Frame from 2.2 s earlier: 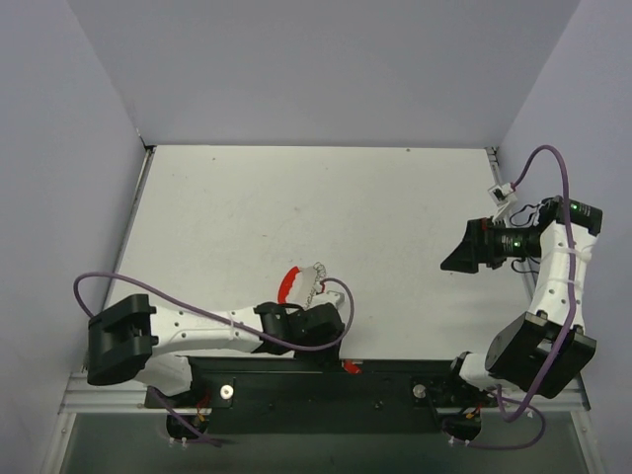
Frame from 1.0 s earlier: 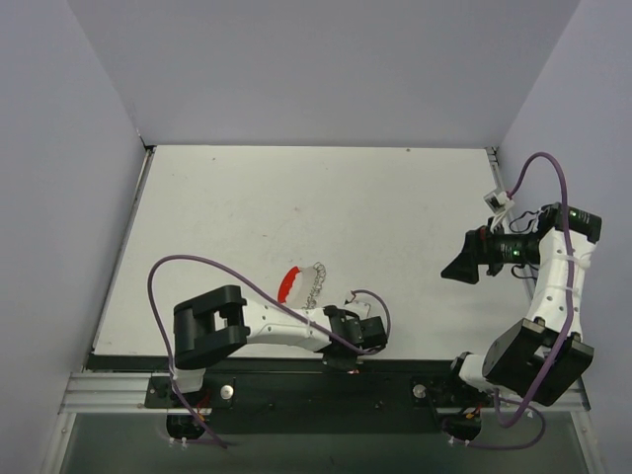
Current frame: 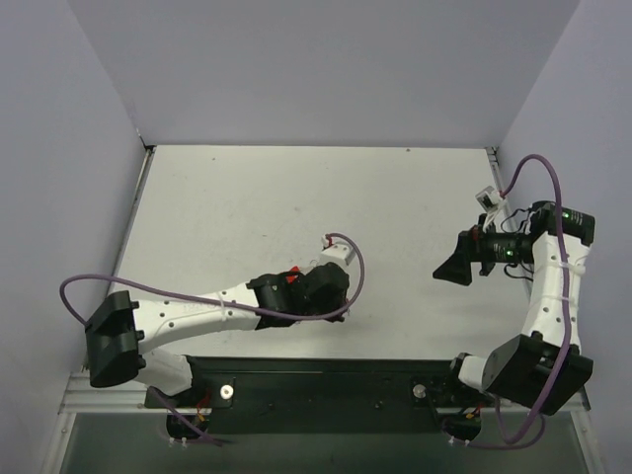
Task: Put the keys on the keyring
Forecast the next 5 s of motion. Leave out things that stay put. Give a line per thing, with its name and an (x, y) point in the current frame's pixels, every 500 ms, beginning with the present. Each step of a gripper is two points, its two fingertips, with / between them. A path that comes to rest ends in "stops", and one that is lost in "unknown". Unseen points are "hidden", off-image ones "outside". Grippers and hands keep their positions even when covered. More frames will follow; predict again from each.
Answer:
key with red tag: hidden (371, 296) (368, 294) (368, 294) (368, 294) (368, 294) (370, 291) (374, 285) stops
robot's left gripper: (345, 307)/(345, 307) (366, 296)/(368, 297) (339, 252)/(364, 258) (291, 243)/(319, 244) (282, 255)/(310, 256) (281, 258)/(308, 258) (281, 258)/(308, 258) (299, 258)/(315, 259) (303, 263)/(318, 266) (284, 304)/(299, 310) (295, 295)/(309, 302)
robot's right gripper: (432, 272)/(447, 256) (405, 271)/(410, 259) (398, 269)/(415, 258) (373, 278)/(391, 264) (366, 290)/(375, 279) (370, 295)/(373, 291) (370, 293)/(370, 293) (376, 278)/(376, 278) stops

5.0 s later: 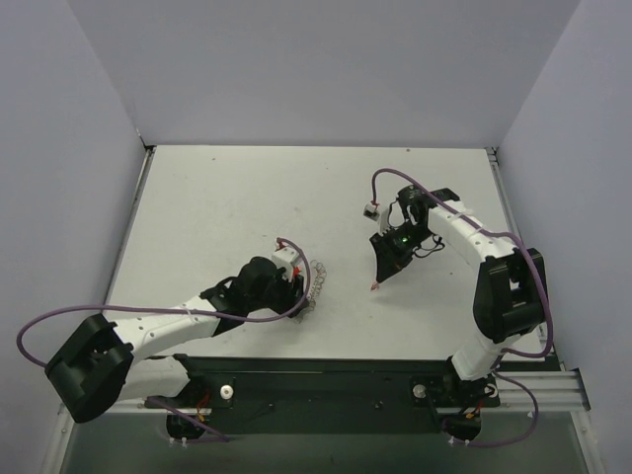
key with red tag: (375, 285) (375, 285) (376, 278) (377, 271) (374, 271) (373, 273) (373, 273) (373, 273) (373, 275) (374, 278) (375, 282)
robot's left gripper: (294, 295)/(308, 303) (292, 290)/(305, 297) (294, 241)/(312, 246) (291, 260)/(306, 267) (287, 277)/(301, 283) (296, 293)/(306, 300) (296, 283)/(308, 289) (306, 256)/(318, 262) (296, 267)/(308, 273) (277, 299)/(292, 301) (276, 327)/(288, 323)
robot's right gripper: (377, 279)/(377, 279) (377, 280)/(377, 280) (377, 269)/(377, 269) (379, 265)/(379, 265) (376, 265)/(376, 265) (375, 266)/(375, 266) (376, 266)/(376, 266) (376, 266)/(376, 266) (376, 268)/(376, 268) (375, 271)/(375, 271) (377, 275)/(377, 275)

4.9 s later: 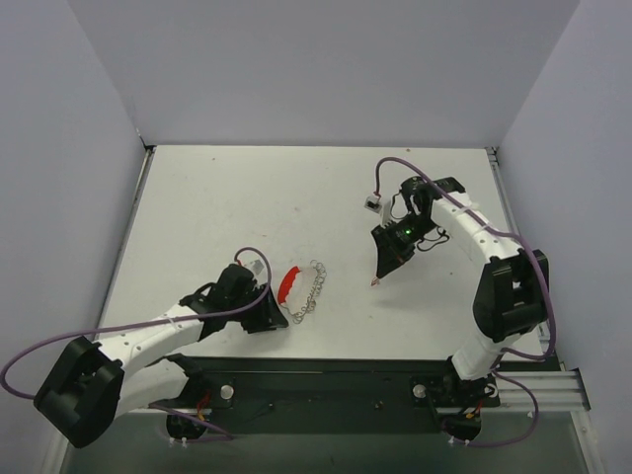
key with red tag: (375, 281) (376, 284) (377, 284) (379, 284) (375, 272) (367, 252) (364, 247) (364, 250) (364, 251) (364, 251) (357, 251)
metal keyring holder with red handle: (301, 290) (301, 290) (302, 290) (308, 288) (313, 286) (314, 287) (313, 287) (313, 287) (313, 287) (314, 286) (306, 268)
robot's left gripper: (275, 327)/(287, 323) (281, 325)/(292, 318) (283, 316)/(291, 309) (291, 309)/(291, 309) (293, 278)/(293, 278) (302, 270)/(302, 270) (256, 278)/(278, 274) (268, 294)/(284, 288) (280, 287)/(285, 285) (283, 282)/(283, 282) (290, 245)/(290, 245)
robot's right gripper: (377, 275)/(377, 275) (378, 277)/(378, 277) (379, 278)/(379, 278) (381, 278)/(381, 278) (378, 272)/(378, 272) (367, 235)/(367, 235) (367, 238)/(367, 238) (366, 241)/(366, 241) (366, 242)/(366, 242) (366, 242)/(366, 242) (356, 241)/(356, 241)

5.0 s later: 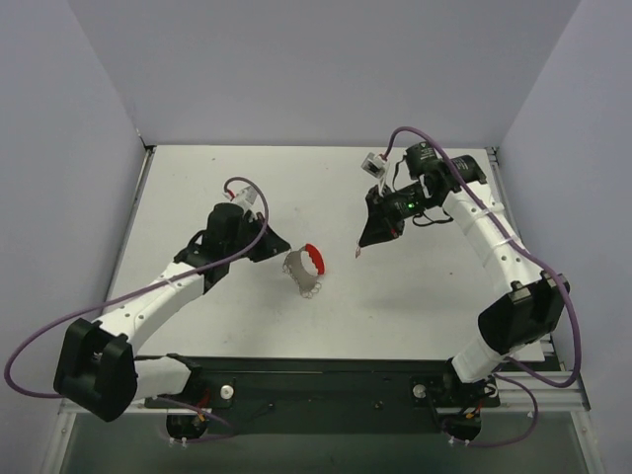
key with red tag: (357, 252) (340, 241) (339, 243) (338, 245) (358, 242) (366, 251) (366, 255) (366, 259) stops
metal keyring holder with red handle: (305, 269) (323, 257) (314, 254) (287, 275) hidden (260, 280) stops
robot's left gripper: (288, 246)/(288, 246) (309, 236)/(309, 236) (311, 231)/(311, 231) (285, 252)/(285, 252) (297, 281)/(297, 281) (320, 276)/(337, 273) (274, 249)/(298, 248) (271, 286)/(290, 288) (287, 296)/(302, 297) (286, 287)/(300, 289) (276, 280)/(290, 281)
robot's right gripper: (358, 242)/(358, 242) (341, 231)/(341, 231) (339, 232)/(339, 232) (338, 234)/(338, 234) (361, 232)/(361, 232) (367, 241)/(367, 241) (368, 244)/(368, 244) (368, 249)/(368, 249) stops

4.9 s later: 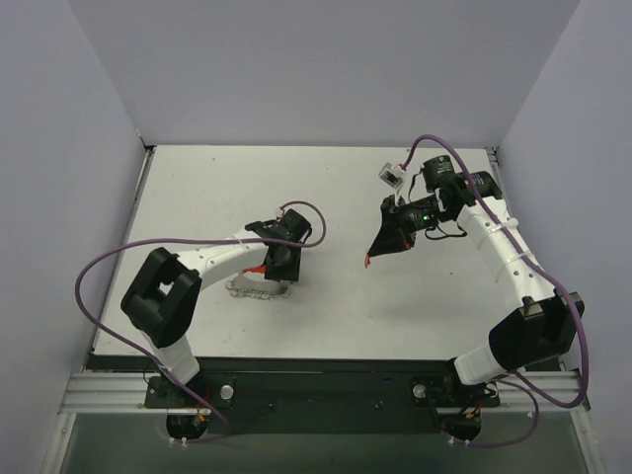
key with red tag: (366, 261) (366, 262) (366, 262) (366, 263) (366, 264) (366, 264) (352, 273) (333, 287) (332, 293) stops
robot's left gripper: (278, 280)/(292, 281) (282, 280)/(291, 279) (289, 281)/(294, 281) (281, 277)/(292, 276) (284, 285)/(292, 284) (290, 288)/(295, 288) (291, 291)/(296, 291) (289, 291)/(298, 291) (288, 290)/(297, 290) (288, 290)/(297, 290) (286, 283)/(294, 283)
robot's right gripper: (368, 251)/(368, 251) (368, 252)/(368, 252) (368, 253)/(368, 253) (368, 253)/(368, 253) (368, 254)/(368, 254) (368, 254)/(368, 254) (354, 262)/(354, 262) (334, 279)/(334, 279) (331, 287)/(331, 287) (327, 292)/(334, 287) (310, 288)/(317, 279)

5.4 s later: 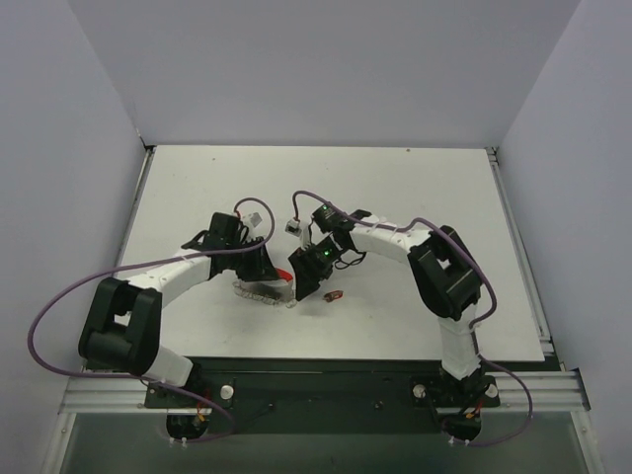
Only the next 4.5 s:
metal keyring holder with red handle: (268, 286) (267, 286) (266, 288) (265, 289) (278, 252) (292, 213) (308, 189) (320, 198) stops
robot's left gripper: (272, 278)/(279, 276) (275, 277)/(281, 275) (271, 276)/(278, 274) (270, 270)/(276, 268) (281, 257)/(287, 259) (287, 223)/(298, 227) (303, 194)/(312, 199) (303, 180)/(312, 184) (310, 176)/(314, 179) (314, 173)/(314, 173)
robot's right gripper: (298, 297)/(304, 288) (292, 295)/(298, 288) (290, 299)/(293, 295) (292, 298)/(292, 298) (302, 244)/(302, 244) (308, 203)/(308, 203) (317, 166)/(317, 166) (318, 167)/(318, 167) (314, 177)/(314, 177) (315, 170)/(315, 170)

